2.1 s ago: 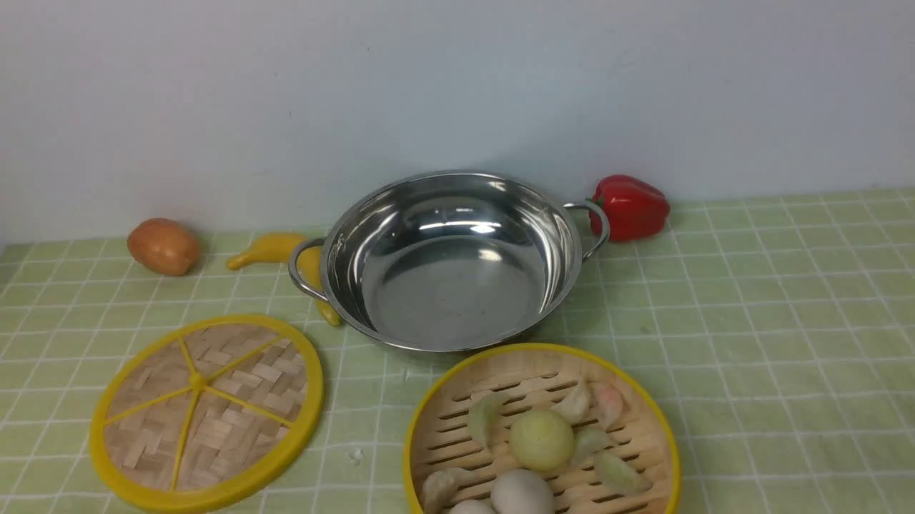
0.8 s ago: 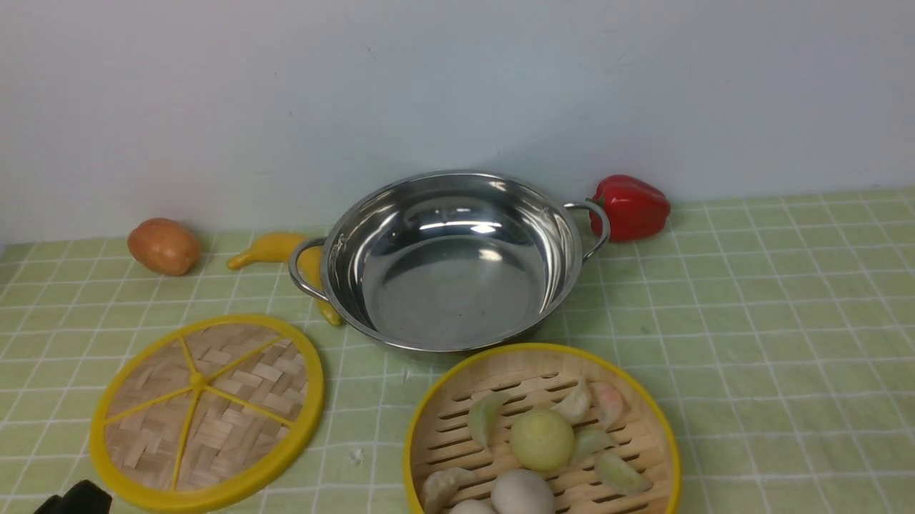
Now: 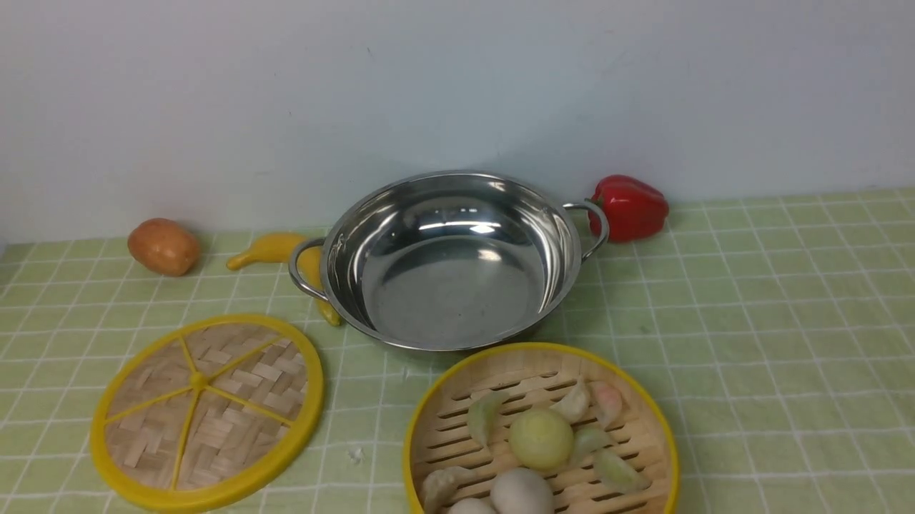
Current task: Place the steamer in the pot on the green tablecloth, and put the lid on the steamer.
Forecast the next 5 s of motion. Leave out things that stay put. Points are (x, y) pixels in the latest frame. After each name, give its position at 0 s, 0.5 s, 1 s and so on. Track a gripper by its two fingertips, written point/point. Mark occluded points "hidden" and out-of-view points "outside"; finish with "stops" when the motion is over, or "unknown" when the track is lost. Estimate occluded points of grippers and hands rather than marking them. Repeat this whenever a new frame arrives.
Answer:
bamboo steamer with food: (542, 455) (542, 455) (542, 455) (542, 455) (542, 455) (556, 471) (585, 487) (522, 382) (444, 244) (442, 237) (443, 245)
robot's left gripper: outside (184, 298)/(214, 296) (48, 436)/(89, 434) (42, 441)/(84, 439) (46, 434)/(87, 432) stops
robot's right gripper: outside (761, 319)/(792, 313) (673, 394)/(698, 387) (670, 399)/(700, 392) (659, 424)/(687, 416) (660, 446)/(667, 443) (707, 453)/(714, 450) (649, 308)/(656, 305) (521, 171)/(528, 169) (550, 185)/(556, 183) (544, 213)/(549, 211)

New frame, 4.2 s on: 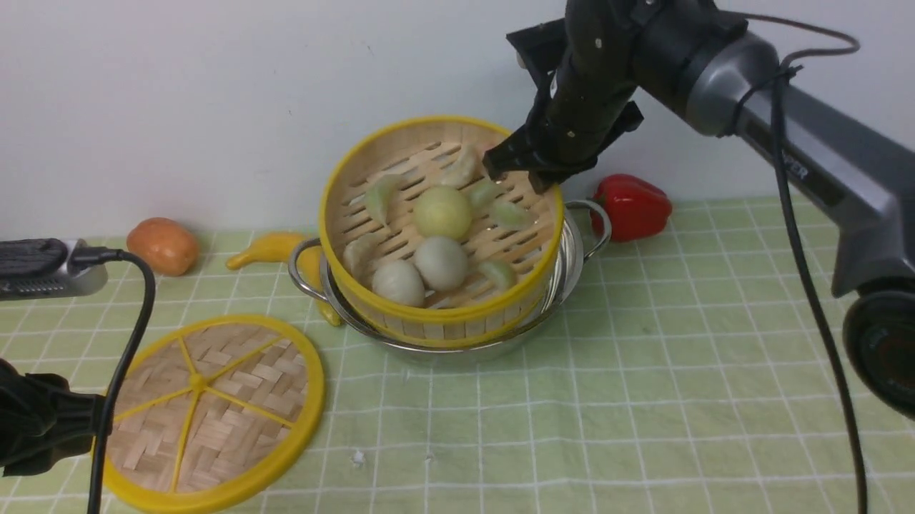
bamboo steamer with food: (442, 233) (443, 240) (444, 248) (445, 256) (449, 261) stops
yellow-rimmed woven lid: (207, 413) (207, 413) (207, 413) (207, 413) (207, 413) (207, 413) (207, 413) (204, 413) (194, 365) (239, 194) (426, 229)
robot's left gripper: (40, 434)/(82, 433) (40, 433)/(81, 431) (40, 430)/(81, 429) (40, 424)/(82, 422) (43, 369)/(84, 366) (132, 343)/(165, 338) (174, 372)/(202, 368) (195, 392)/(211, 389) (142, 377)/(158, 376) (262, 132)/(279, 132) (410, 210)/(423, 212)
robot's right gripper: (538, 182)/(544, 181) (544, 197)/(550, 196) (537, 225)/(543, 224) (530, 227)/(536, 226) (518, 224)/(546, 219) (521, 61)/(566, 58) outside outside outside outside outside

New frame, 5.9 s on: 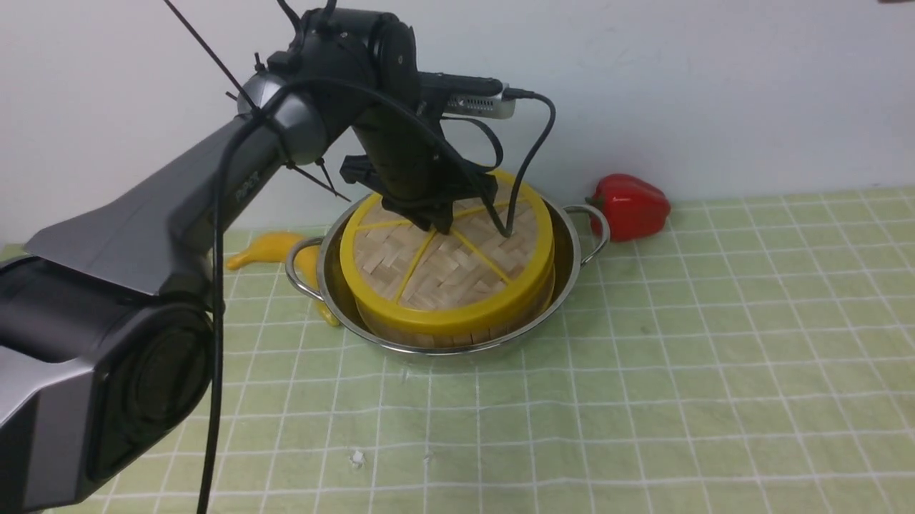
robot's left gripper: (434, 224)/(447, 226) (437, 226)/(450, 228) (437, 221)/(463, 225) outside outside (229, 407)/(229, 407) (216, 434)/(218, 435) (17, 351)/(24, 353) outside outside outside

